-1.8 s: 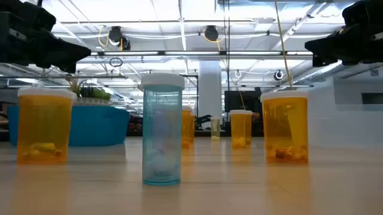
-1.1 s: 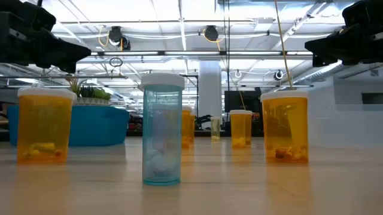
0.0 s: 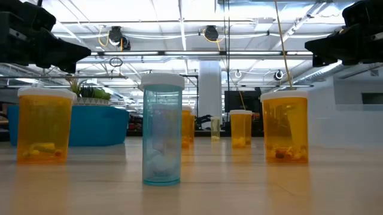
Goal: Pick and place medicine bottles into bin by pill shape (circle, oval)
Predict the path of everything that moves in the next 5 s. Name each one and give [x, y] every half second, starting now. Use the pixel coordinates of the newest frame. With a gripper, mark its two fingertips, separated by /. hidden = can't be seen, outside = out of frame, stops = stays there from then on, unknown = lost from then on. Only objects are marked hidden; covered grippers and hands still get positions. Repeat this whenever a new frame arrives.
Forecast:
robot's right gripper: [307, 55]/[307, 55] [307, 55]/[307, 55] [307, 55]/[307, 55] [307, 55]/[307, 55] [306, 51]/[306, 51] [294, 21]/[294, 21] [262, 7]/[262, 7] [243, 36]/[243, 38] [240, 58]/[239, 64] [236, 83]/[235, 89] [236, 102]/[233, 105]

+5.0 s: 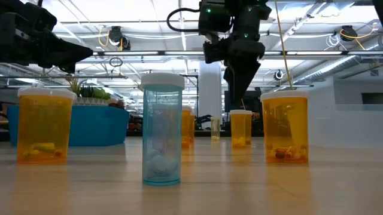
amber pill bottle with white cap: [242, 128] [242, 128] [242, 128] [244, 124] [257, 103] [290, 76] [319, 71] [341, 97] [341, 115] [314, 119] [307, 119]
robot's right gripper: [236, 102]/[233, 105] [241, 115]/[238, 116] [240, 119]/[237, 119] [242, 122]/[240, 122] [256, 93]/[255, 97] [292, 57]/[291, 64] [325, 63]/[326, 66] [369, 94]/[367, 95] [338, 105]/[339, 105] [305, 111]/[306, 113] [287, 110]/[288, 114]

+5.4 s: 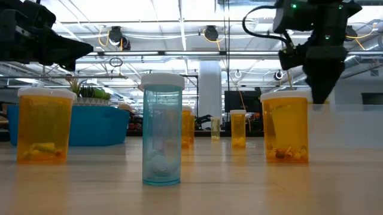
amber pill bottle with white cap: [318, 118] [334, 123] [341, 125] [347, 127] stops
amber pill bottle with white cap: [179, 127] [179, 127] [179, 127] [179, 127] [179, 127] [179, 127] [179, 127] [179, 127] [179, 127] [179, 127] [190, 107]
robot's left gripper: [92, 48]/[90, 47] [92, 48]/[90, 47] [92, 48]/[90, 47] [92, 48]/[90, 47] [93, 45]/[91, 43] [97, 31]/[95, 29] [98, 37]/[95, 35] [98, 37]/[95, 35] [98, 36]/[95, 34] [98, 33]/[96, 31] [98, 33]/[96, 31]
robot's right gripper: [316, 109]/[316, 110] [333, 112]/[333, 111] [339, 117]/[338, 115] [347, 103]/[346, 104] [281, 53]/[282, 64] [197, 45]/[201, 57] [170, 72]/[174, 78] [171, 103]/[176, 107] [173, 104]/[178, 108] [174, 114]/[179, 117] [178, 112]/[180, 114]

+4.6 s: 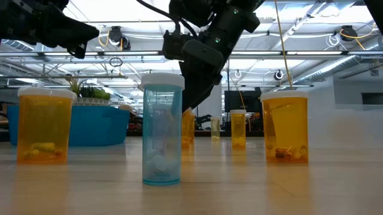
amber pill bottle with white cap: [179, 127] [194, 99] [222, 69] [288, 51] [317, 85] [315, 109] [317, 125] [321, 127] stops
robot's left gripper: [98, 33]/[96, 31] [98, 33]/[96, 31] [98, 33]/[96, 31] [99, 31]/[96, 29] [99, 29]/[96, 27] [99, 29]/[96, 27] [99, 30]/[96, 27] [99, 30]/[96, 28] [99, 30]/[96, 28] [107, 35]/[105, 33] [122, 49]/[120, 48]
robot's right gripper: [176, 115]/[180, 117] [182, 109]/[184, 111] [220, 48]/[218, 59] [290, 28]/[287, 38] [315, 73]/[314, 78] [311, 96]/[311, 97] [311, 112]/[311, 113] [315, 114]/[315, 114] [309, 88]/[309, 92] [250, 26]/[250, 42] [209, 63]/[216, 71]

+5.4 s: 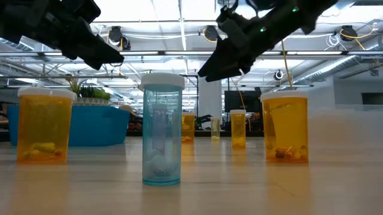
amber pill bottle with white cap: [186, 128] [186, 128] [186, 128] [186, 128] [186, 128] [186, 128] [186, 128] [186, 128] [201, 101] [230, 62] [272, 34]
robot's left gripper: [124, 59]/[120, 55] [128, 65]/[124, 61] [126, 68]/[122, 65] [126, 68]/[122, 64] [127, 65]/[123, 61] stops
robot's right gripper: [199, 74]/[206, 79] [185, 89]/[190, 91] [177, 97]/[183, 99] [176, 107]/[183, 109] [179, 118]/[185, 119] [179, 118]/[184, 119] [183, 120]/[187, 120] [183, 120]/[186, 120] [189, 105]/[193, 107] [226, 50]/[228, 57] [273, 16]/[273, 26]

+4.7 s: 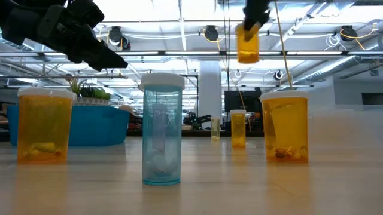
amber pill bottle with white cap: [247, 43] [282, 39] [300, 90] [301, 104] [302, 117] [303, 127] stops
robot's right gripper: [245, 32]/[246, 41] [282, 29]/[281, 36] [297, 86]/[296, 84] [290, 105]/[290, 102] [289, 111]/[289, 107] [287, 95]/[289, 94] [276, 29]/[274, 45] [296, 10]/[282, 33] [291, 40]/[269, 64] [277, 73]/[262, 93] [282, 107]/[266, 120]

